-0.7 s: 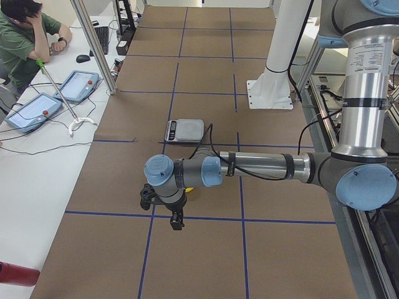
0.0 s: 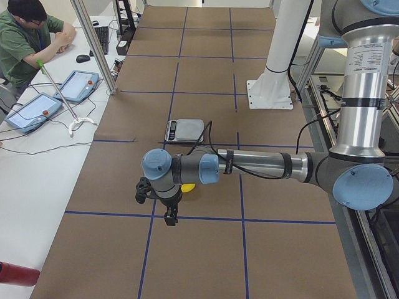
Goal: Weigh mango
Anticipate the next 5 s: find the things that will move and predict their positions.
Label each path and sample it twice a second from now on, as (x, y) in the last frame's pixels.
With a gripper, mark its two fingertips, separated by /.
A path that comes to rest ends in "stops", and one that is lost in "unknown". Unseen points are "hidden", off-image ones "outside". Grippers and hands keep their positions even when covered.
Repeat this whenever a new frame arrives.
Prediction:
yellow mango: (182, 186) (182, 186) (182, 186) (182, 185) (182, 179) (183, 173) (179, 148) (181, 136) (184, 126) stops
black robot gripper: (170, 226)/(172, 222) (172, 203)/(174, 196) (174, 190)/(176, 179) (178, 193)/(179, 182) (180, 187)/(181, 177) (183, 181)/(183, 171) (179, 155)/(181, 146) (182, 142)/(183, 133) (185, 132)/(185, 124) (179, 137)/(179, 129) (166, 143)/(166, 138)

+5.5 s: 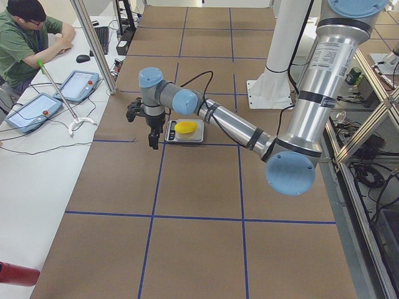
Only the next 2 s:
black robot gripper: (154, 149)/(155, 145) (152, 206)/(155, 202) (153, 215)/(156, 212) (155, 219)/(158, 215) (156, 222)/(159, 218)

